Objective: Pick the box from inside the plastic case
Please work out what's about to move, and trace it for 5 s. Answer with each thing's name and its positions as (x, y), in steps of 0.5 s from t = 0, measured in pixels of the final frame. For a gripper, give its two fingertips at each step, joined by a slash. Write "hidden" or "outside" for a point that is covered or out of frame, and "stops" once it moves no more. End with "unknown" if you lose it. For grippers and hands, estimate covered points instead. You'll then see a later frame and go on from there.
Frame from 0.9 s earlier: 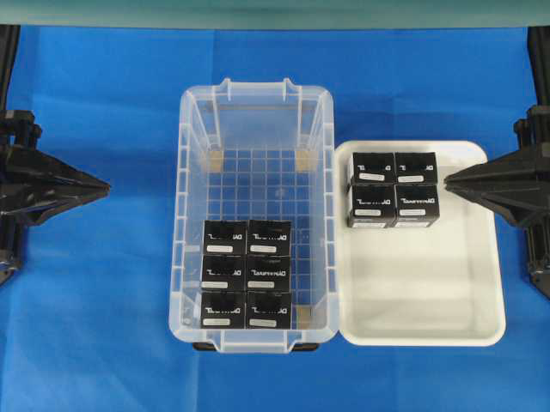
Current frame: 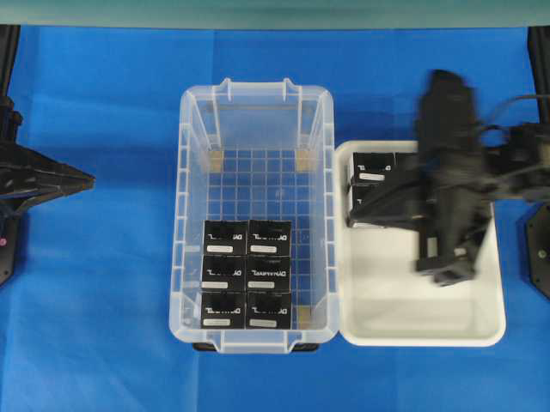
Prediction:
black box with white label: (269, 238) (269, 238) (269, 238) (269, 238) (269, 238) (269, 238) (270, 237) (271, 237) (271, 231) (272, 223) (272, 216)
left gripper: (94, 179)/(94, 183) (92, 177)/(92, 182) (90, 176)/(90, 181) (89, 175)/(89, 179) (89, 174)/(89, 178) (89, 173)/(89, 177) (89, 172)/(89, 176) (89, 172)/(89, 176) (90, 170)/(90, 174) (90, 167)/(90, 171) (90, 164)/(90, 169)
right gripper: (352, 213)/(352, 219) (324, 198)/(325, 232) (296, 184)/(297, 246) (282, 184)/(284, 254) (277, 193)/(278, 259) (272, 203)/(273, 264) (271, 209)/(272, 263) (272, 215)/(272, 260) (273, 210)/(273, 254) (273, 203)/(273, 247) (273, 196)/(274, 239)

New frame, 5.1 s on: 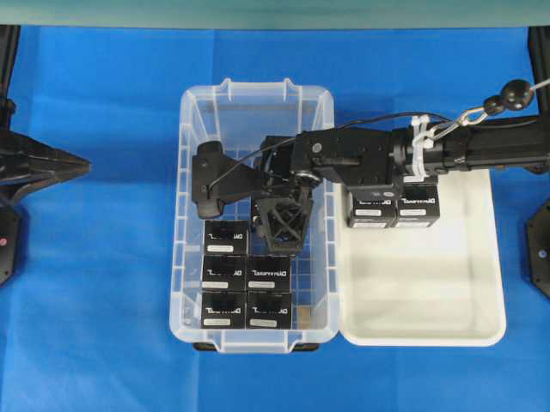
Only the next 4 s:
black box with white label: (272, 215) (268, 144) (355, 140) (381, 182) (383, 233) (375, 247) stops
right gripper: (273, 195)/(274, 238) (273, 123)/(275, 169) (365, 118)/(366, 165) (387, 161)/(388, 205) (385, 213)/(385, 253) (375, 227)/(375, 268) (373, 227)/(373, 269) (375, 207)/(381, 259) (378, 187)/(388, 249)

